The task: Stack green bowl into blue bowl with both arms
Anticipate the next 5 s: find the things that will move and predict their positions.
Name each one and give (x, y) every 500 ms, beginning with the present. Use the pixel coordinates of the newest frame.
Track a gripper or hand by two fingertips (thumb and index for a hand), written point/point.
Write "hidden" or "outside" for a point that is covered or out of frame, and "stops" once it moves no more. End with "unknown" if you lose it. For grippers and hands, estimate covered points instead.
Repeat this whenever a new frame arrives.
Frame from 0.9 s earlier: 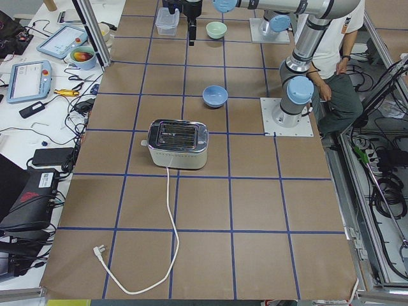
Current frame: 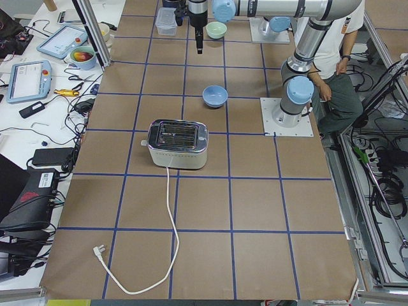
blue bowl: (215, 96) (215, 96) (215, 96) (211, 92) (205, 85) (200, 75) (195, 64) (193, 60) stops
left gripper: (200, 54)/(200, 50) (207, 72)/(207, 67) (214, 89)/(214, 85) (212, 89)/(212, 85) (205, 80)/(205, 77) (199, 69)/(199, 67) (194, 58)/(194, 56) (188, 56)/(188, 53) (181, 60)/(181, 55) (184, 55)/(184, 51) (188, 49)/(189, 45)

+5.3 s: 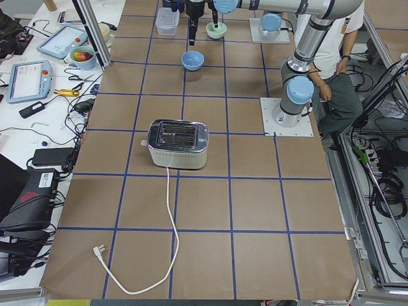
green bowl: (216, 30) (216, 30) (216, 30) (216, 30) (204, 26) (196, 29) (195, 42) (193, 55) stops
right gripper: (216, 28)/(215, 24) (217, 28)/(217, 24) (218, 28)/(217, 25) (216, 25)/(216, 23) (204, 21)/(204, 20) (197, 24)/(197, 22) (197, 37)/(197, 35) (196, 49)/(196, 46) (189, 41)/(189, 37) outside outside
hand on the left: (330, 96)/(328, 101) (330, 96)/(328, 101) (331, 96)/(328, 101) (332, 98)/(329, 103) (334, 104)/(331, 110) (335, 108)/(331, 113) outside outside outside outside outside

